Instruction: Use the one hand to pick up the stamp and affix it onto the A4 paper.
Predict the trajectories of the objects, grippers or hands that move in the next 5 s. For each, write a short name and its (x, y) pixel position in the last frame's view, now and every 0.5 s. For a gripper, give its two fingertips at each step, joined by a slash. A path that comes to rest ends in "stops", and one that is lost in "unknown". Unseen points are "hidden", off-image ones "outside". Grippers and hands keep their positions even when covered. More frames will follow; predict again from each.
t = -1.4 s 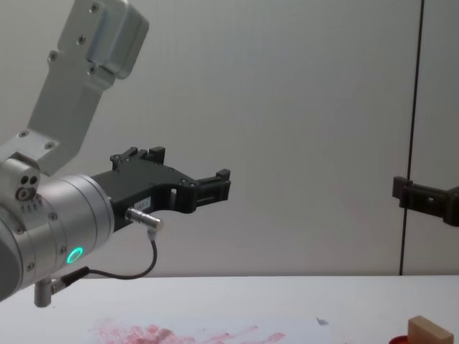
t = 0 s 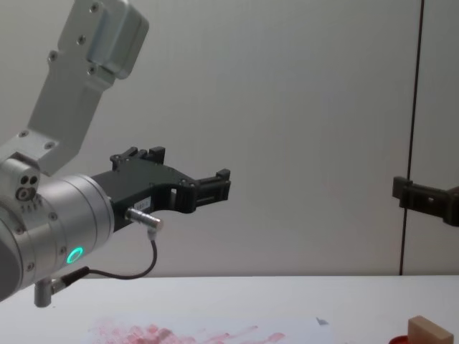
wooden block stamp: (430, 337) (430, 337) (430, 337) (430, 337) (430, 337) (430, 337) (429, 337) (429, 337) (408, 305) (336, 269) (312, 294)
right gripper: (397, 186)/(458, 176) (402, 221)/(458, 209) (408, 255)/(458, 241) (410, 288)/(458, 272) (400, 316)/(458, 295) (396, 336)/(454, 313) (403, 338)/(443, 323) (415, 335)/(434, 328) (394, 302)/(416, 294) (323, 265)/(343, 258) (301, 291)/(321, 287)

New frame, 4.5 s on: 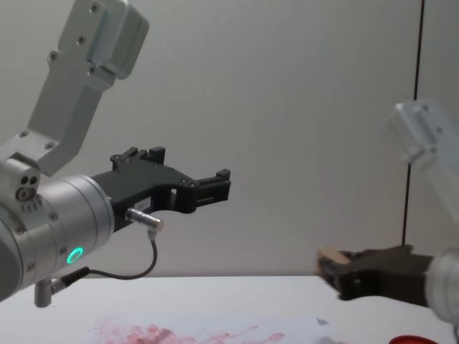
wooden block stamp: (336, 269) (312, 294) (289, 318) (266, 343) (297, 290) (353, 274) (414, 306) (427, 324) (435, 335) stops
right gripper: (323, 265)/(343, 258) (301, 291)/(321, 287) (279, 318)/(299, 315) (257, 343)/(277, 343) (287, 288)/(306, 286) (342, 272)/(360, 267) (401, 306)/(420, 300) (411, 327)/(432, 320) (410, 341)/(451, 332) (403, 343)/(458, 331) (403, 343)/(458, 332)

